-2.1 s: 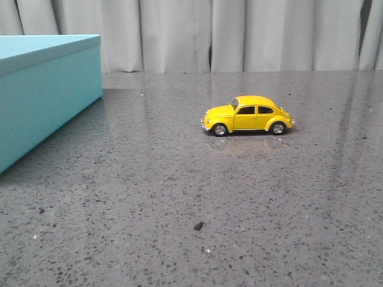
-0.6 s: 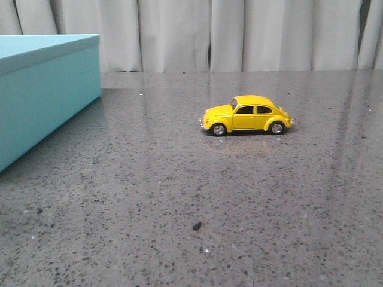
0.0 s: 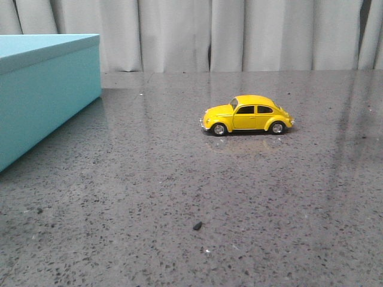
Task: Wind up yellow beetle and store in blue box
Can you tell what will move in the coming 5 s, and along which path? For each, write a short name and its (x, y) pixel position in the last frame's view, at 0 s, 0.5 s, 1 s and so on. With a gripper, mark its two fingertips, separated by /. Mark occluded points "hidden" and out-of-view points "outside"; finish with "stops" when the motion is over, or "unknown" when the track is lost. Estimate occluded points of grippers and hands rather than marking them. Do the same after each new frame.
yellow toy beetle car: (248, 117) (248, 117) (248, 117) (248, 117) (248, 117) (248, 117) (248, 117) (249, 117) (249, 117) (269, 115) (275, 115)
right gripper: outside outside (271, 22)/(280, 26) (244, 68)/(255, 72) (240, 89)/(251, 92) (242, 88)/(253, 92) (242, 90)/(253, 93) (242, 94)/(251, 97) (241, 97)/(250, 101) (264, 97)/(273, 100) (291, 94)/(301, 97)

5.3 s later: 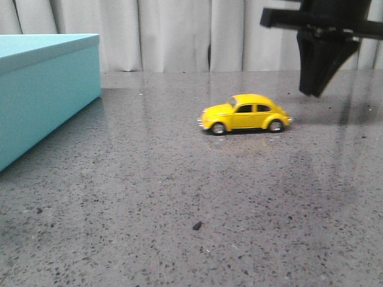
yellow toy beetle car: (245, 115) (144, 121) (99, 123) (98, 123) (98, 123) (98, 123) (98, 123) (98, 123) (101, 119) (108, 110) (147, 46)
left gripper: outside outside outside outside outside (79, 60)/(92, 35) (87, 93)/(96, 68) (101, 121)/(107, 95) (113, 131)/(114, 109) (121, 121)/(120, 106) (131, 51)/(128, 40)

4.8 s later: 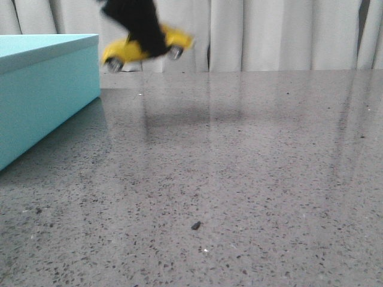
left gripper: (158, 54)/(153, 43) (91, 46)/(89, 37) (23, 39)/(25, 30) outside outside outside outside outside outside outside outside

